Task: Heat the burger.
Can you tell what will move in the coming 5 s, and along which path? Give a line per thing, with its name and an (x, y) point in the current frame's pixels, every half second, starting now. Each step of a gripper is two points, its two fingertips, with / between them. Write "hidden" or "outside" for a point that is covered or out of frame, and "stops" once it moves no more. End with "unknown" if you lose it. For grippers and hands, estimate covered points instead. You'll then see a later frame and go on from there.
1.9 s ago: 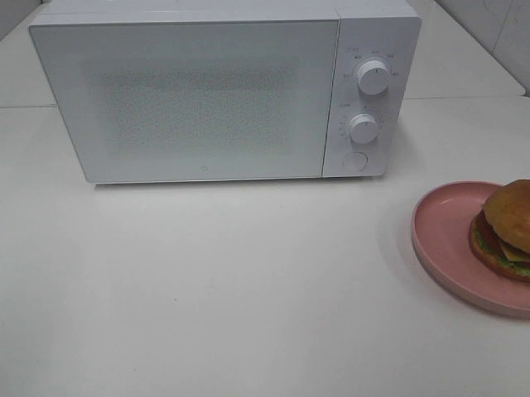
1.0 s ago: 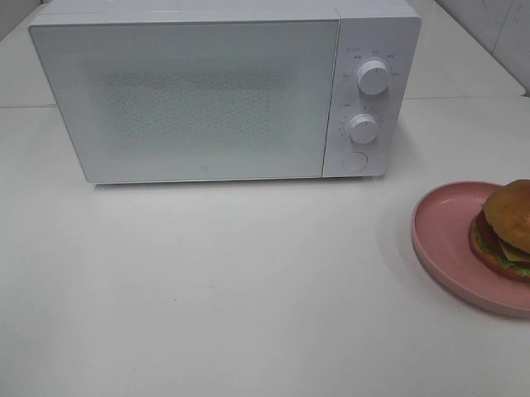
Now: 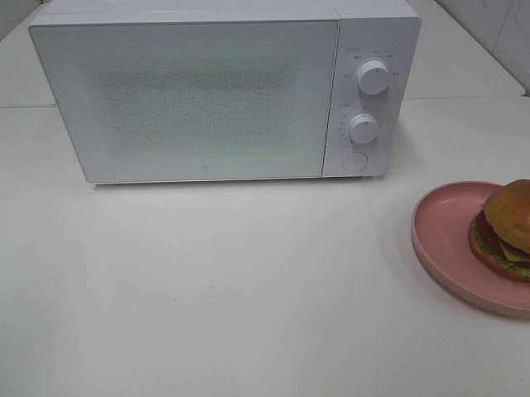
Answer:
right gripper: outside outside outside outside outside outside (417, 133)/(417, 122) (363, 168)/(364, 157) (343, 174)/(346, 164) (349, 159)/(352, 153) (345, 151)/(348, 146)

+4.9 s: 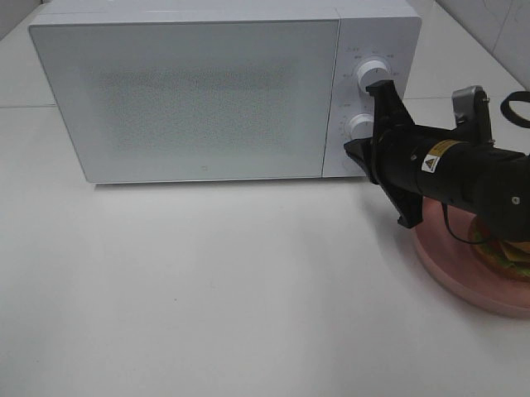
white microwave door: (194, 100) (194, 100) (194, 100) (194, 100) (194, 100) (192, 109) (172, 142) (138, 176) (119, 189) stops
right gripper: (345, 149)/(348, 144) (345, 160)/(347, 156) (347, 161)/(349, 156) (349, 162)/(350, 157) (348, 163)/(349, 158) (345, 164)/(347, 159) (345, 164)/(347, 159) (350, 161)/(352, 156) (356, 158)/(358, 152) (340, 167)/(341, 158) (336, 179)/(342, 164)

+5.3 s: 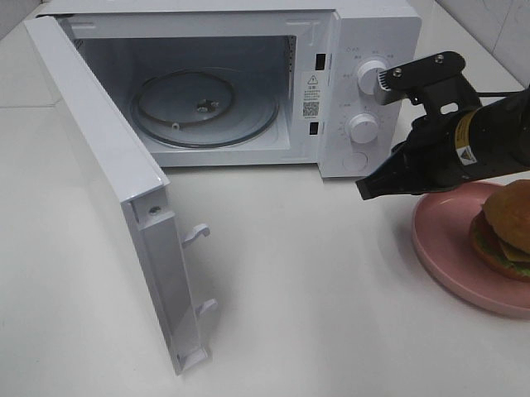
pink plate: (502, 248) (502, 248) (502, 248) (502, 248) (502, 248) (500, 245) (497, 241) (498, 236) (494, 235) (459, 237) (397, 224)
burger: (517, 231) (517, 231) (517, 231) (517, 231) (517, 231) (514, 225) (512, 219) (512, 215) (508, 215) (473, 210) (407, 188)
right gripper: (364, 191)/(385, 170) (392, 213)/(426, 197) (381, 243)/(446, 221) (380, 256)/(443, 237) (394, 256)/(455, 241) (404, 259)/(443, 245) (414, 262)/(431, 248) (420, 259)/(432, 246) (426, 263)/(436, 250) (415, 278)/(422, 264) (389, 276)/(393, 261)

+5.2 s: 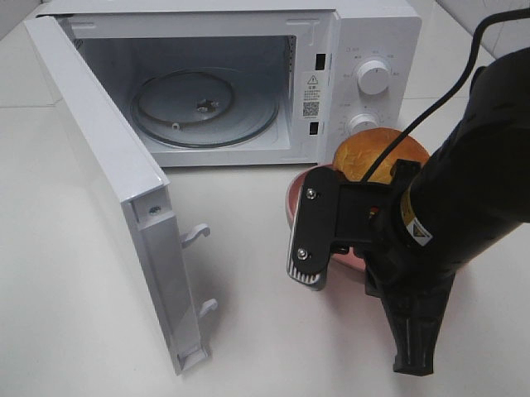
pink plate: (372, 219) (328, 209) (287, 199) (269, 204) (240, 180) (222, 156) (215, 132) (218, 112) (224, 108) (223, 111) (222, 113)
burger: (380, 179) (325, 167) (278, 155) (263, 162) (236, 140) (218, 118) (214, 100) (216, 81) (222, 78) (221, 81) (219, 84)
right gripper: (379, 275)/(382, 260) (361, 260)/(364, 246) (337, 245)/(340, 232) (323, 240)/(326, 227) (294, 208)/(296, 198) (272, 179)/(275, 169) (256, 160)/(258, 149) (238, 146)/(241, 136) (236, 143)/(239, 133) (231, 146)/(247, 135) (227, 148)/(254, 137)

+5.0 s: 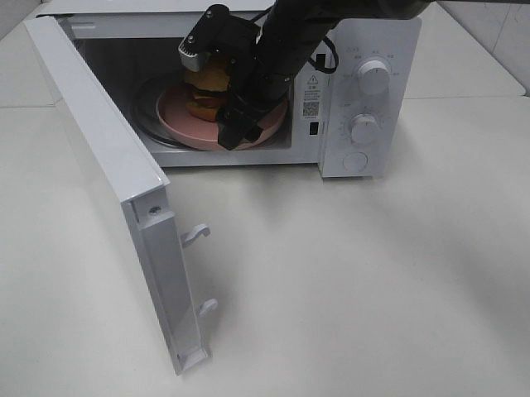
right gripper: (227, 148)/(254, 137) (227, 151)/(265, 134) (230, 159)/(280, 140) (258, 168)/(313, 149) (311, 148)/(371, 131) (422, 111)/(469, 99) (510, 110)/(528, 99) outside outside outside outside

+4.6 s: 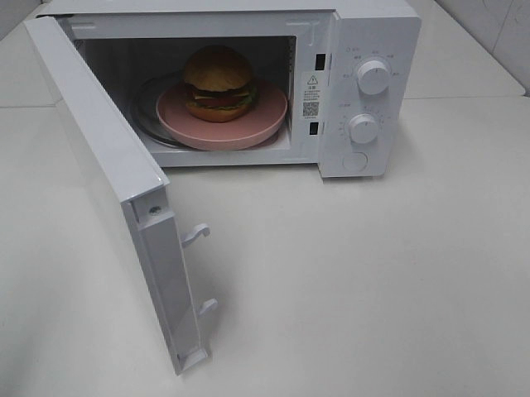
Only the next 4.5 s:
white microwave door: (119, 189) (119, 189) (119, 189) (141, 174) (178, 138) (192, 112) (194, 101) stops
left gripper: outside outside outside (85, 142)/(90, 129) (123, 137)/(124, 123) (186, 126)/(183, 111) (264, 122)/(259, 109) (317, 122)/(313, 109) (311, 127)/(312, 113) (278, 117)/(273, 107)

